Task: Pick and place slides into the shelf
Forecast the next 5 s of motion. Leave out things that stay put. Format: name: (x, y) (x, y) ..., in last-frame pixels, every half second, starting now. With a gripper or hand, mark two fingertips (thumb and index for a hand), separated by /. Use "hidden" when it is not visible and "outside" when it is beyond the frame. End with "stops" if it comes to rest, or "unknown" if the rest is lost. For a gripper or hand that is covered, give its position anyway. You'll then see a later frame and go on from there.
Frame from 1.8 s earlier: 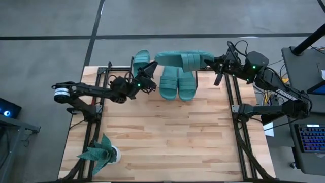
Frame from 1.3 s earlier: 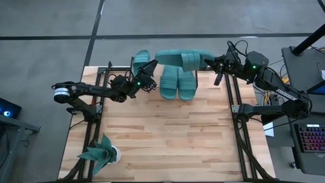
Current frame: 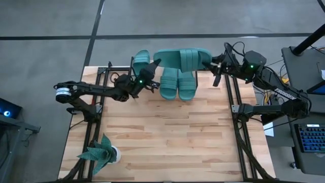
teal slide sandal: (183, 59) (169, 47) (162, 42) (163, 39) (167, 38) (168, 39) (168, 40) (169, 40) (169, 39) (170, 39) (167, 37)
robot's left gripper: (158, 58)/(158, 58) (148, 56)/(148, 56) (146, 57)/(146, 58) (150, 55)/(150, 56) (152, 54)/(152, 55) (153, 55)/(153, 56) (153, 54)/(153, 55) (155, 56)/(155, 57) (154, 54)/(154, 55) stops
robot's right gripper: (202, 63)/(203, 59) (201, 64)/(203, 56) (185, 63)/(187, 57) (170, 55)/(173, 50) (168, 46)/(171, 41) (172, 39)/(175, 34) (173, 38)/(175, 34) (174, 36)/(176, 32) (176, 36)/(178, 32) (180, 39)/(183, 33) (173, 35)/(176, 28)

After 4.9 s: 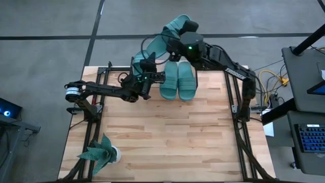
teal slide sandal: (167, 37) (167, 37) (167, 37) (167, 37) (173, 37) (177, 41) (173, 51) (171, 56) (164, 59) (158, 60) (157, 60)
robot's left gripper: (153, 53)/(153, 54) (153, 53)/(153, 54) (153, 52)/(153, 53) (152, 52)/(152, 53) (151, 52)/(152, 53) (144, 48)/(145, 52) (123, 41)/(128, 46) (126, 50)/(133, 55) (130, 69)/(134, 78) (124, 73)/(127, 82) (122, 74)/(125, 83)
robot's right gripper: (173, 36)/(176, 29) (174, 33)/(177, 27) (175, 30)/(175, 30) (176, 30)/(177, 30) (177, 30)/(177, 30) (179, 31)/(179, 31) (177, 41)/(177, 41) (174, 44)/(174, 44) (165, 50)/(165, 50) (157, 51)/(157, 51) (158, 53)/(158, 53)

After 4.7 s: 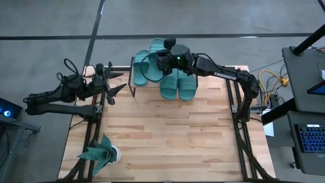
robot's left gripper: (123, 74)/(126, 83) (122, 74)/(125, 83) (122, 74)/(125, 83) (122, 75)/(125, 83) (123, 75)/(125, 84) (122, 75)/(125, 84) (121, 75)/(124, 83) (128, 78)/(131, 87) (147, 82)/(149, 89) (151, 79)/(152, 84) (148, 72)/(150, 78)

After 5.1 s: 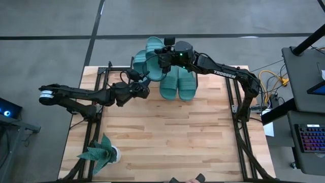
teal slide sandal: (155, 59) (155, 57) (155, 56) (158, 55) (157, 56) (153, 60) (152, 65) (153, 66) stops
robot's left gripper: (149, 71)/(151, 77) (154, 73)/(156, 79) (155, 72)/(156, 75) (155, 73)/(155, 74) (154, 74)/(154, 75) (153, 75)/(153, 76) (152, 79)/(152, 80) (153, 82)/(153, 83) (153, 83)/(153, 84) (153, 84)/(152, 85) (153, 83)/(152, 86)
robot's right gripper: (155, 50)/(155, 50) (155, 48)/(155, 48) (155, 47)/(155, 47) (159, 45)/(159, 44) (170, 43)/(172, 38) (171, 44)/(172, 39) (172, 46)/(173, 42) stops

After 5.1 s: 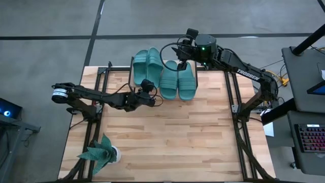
robot's left gripper: (153, 83)/(152, 86) (152, 83)/(151, 86) (151, 84)/(150, 88) (152, 83)/(151, 87) (152, 84)/(150, 91) (150, 86)/(148, 93) (147, 90)/(148, 98) (136, 89)/(136, 90) (114, 75)/(114, 76) (108, 76)/(109, 77) (108, 76)/(108, 77)
robot's right gripper: (172, 47)/(173, 44) (172, 47)/(173, 44) (172, 47)/(173, 44) (172, 47)/(173, 44) (172, 47)/(173, 44) (172, 47)/(173, 44) (172, 49)/(173, 46) (163, 63)/(163, 60) (160, 65)/(160, 61) (159, 62)/(161, 54) (156, 69)/(157, 61)

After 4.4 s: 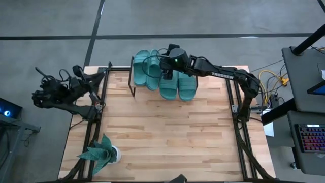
teal slide sandal: (154, 70) (154, 70) (154, 70) (154, 70) (154, 69) (155, 67) (156, 62) (156, 61) (154, 55) (155, 54) (157, 55)
human hand: outside outside outside outside outside outside outside (176, 182)/(176, 175) (171, 182)/(171, 171) (170, 182)/(170, 172) (170, 182)/(171, 174)
robot's right gripper: (160, 64)/(161, 56) (156, 68)/(158, 60) (156, 68)/(158, 60) (156, 66)/(157, 59) (156, 63)/(156, 62) (157, 58)/(157, 58) (158, 54)/(158, 54) (158, 52)/(158, 52) (155, 47)/(155, 47) stops

